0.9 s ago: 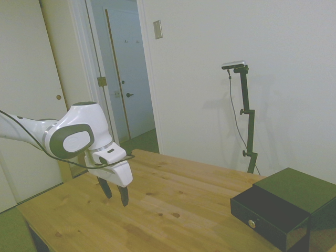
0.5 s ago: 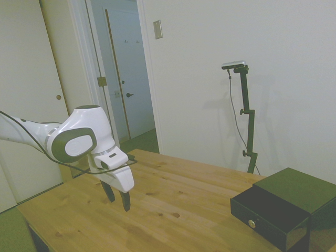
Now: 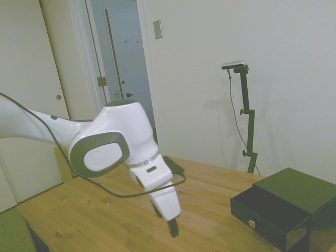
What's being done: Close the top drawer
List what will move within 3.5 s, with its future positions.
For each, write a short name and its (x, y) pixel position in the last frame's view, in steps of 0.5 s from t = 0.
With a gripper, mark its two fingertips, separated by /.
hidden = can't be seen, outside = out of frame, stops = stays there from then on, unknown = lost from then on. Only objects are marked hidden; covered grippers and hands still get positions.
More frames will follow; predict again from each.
black drawer with gold knob: (269, 216) (269, 216) (269, 216) (269, 216) (270, 215) (273, 213) (281, 207) (285, 204)
gripper: (180, 232)/(166, 214) (226, 229)/(209, 211) (228, 223)/(210, 206) (226, 222)/(216, 211) (238, 218)/(234, 214) (249, 212)/(249, 212) (262, 207)/(262, 207) (271, 200)/(271, 200)

